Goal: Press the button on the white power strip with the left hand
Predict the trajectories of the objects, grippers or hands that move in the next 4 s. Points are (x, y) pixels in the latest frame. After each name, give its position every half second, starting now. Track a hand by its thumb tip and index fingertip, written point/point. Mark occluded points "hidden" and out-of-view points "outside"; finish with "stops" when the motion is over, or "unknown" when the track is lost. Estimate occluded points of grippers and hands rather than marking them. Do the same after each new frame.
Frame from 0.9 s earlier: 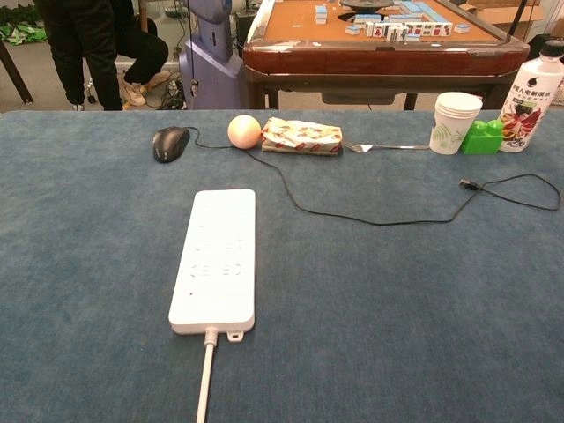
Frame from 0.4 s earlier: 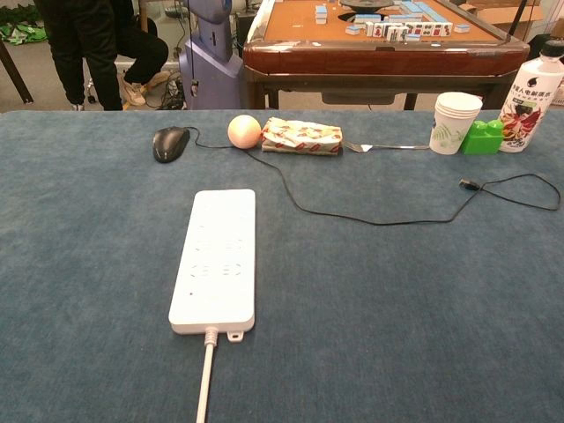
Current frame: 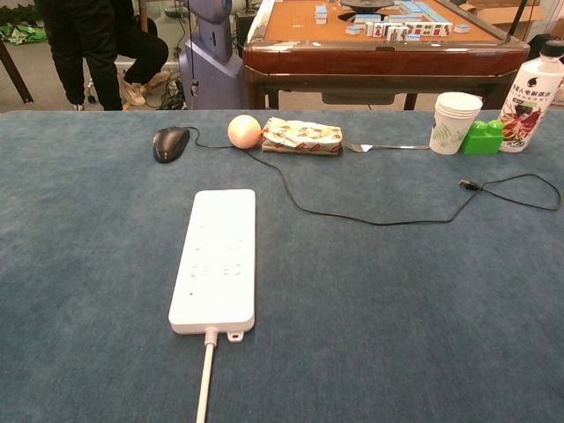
robot hand: outside (75, 229)/(129, 218) (120, 259)/(171, 248) (156, 283)/(205, 272) (169, 297)/(216, 288) (168, 302)/(215, 294) (164, 295)/(212, 284) (105, 256)/(159, 234) (27, 218)/(90, 183)

